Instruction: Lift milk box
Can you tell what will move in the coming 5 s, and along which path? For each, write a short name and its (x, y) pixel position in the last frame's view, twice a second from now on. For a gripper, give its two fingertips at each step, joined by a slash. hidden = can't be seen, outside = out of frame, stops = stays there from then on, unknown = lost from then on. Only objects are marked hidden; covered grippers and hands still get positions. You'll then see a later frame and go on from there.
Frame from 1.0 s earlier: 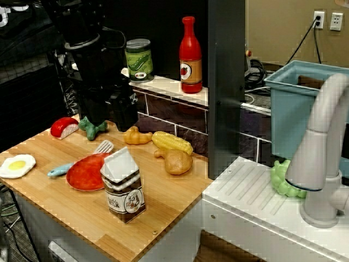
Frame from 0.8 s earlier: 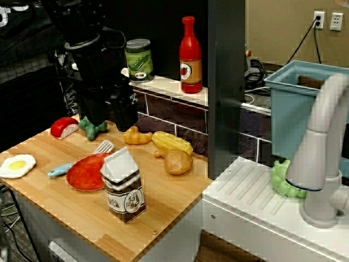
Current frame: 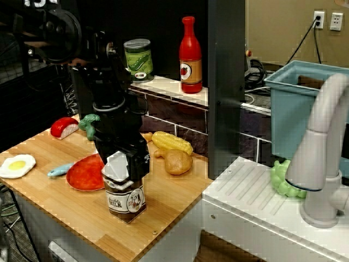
chocolate milk carton: (124, 187) (123, 180) (124, 177) (126, 168) (129, 158) (131, 147) (133, 129) (135, 118) (136, 110) (135, 107) (135, 103)
black robot gripper: (108, 166)/(136, 179) (110, 158)/(137, 172) (112, 154)/(140, 169) (113, 144)/(141, 157) (113, 133)/(142, 145) (114, 121)/(144, 131) (113, 103)/(146, 112) (114, 92)/(147, 101) (113, 84)/(148, 92) (113, 81)/(147, 89) (112, 78)/(146, 85)

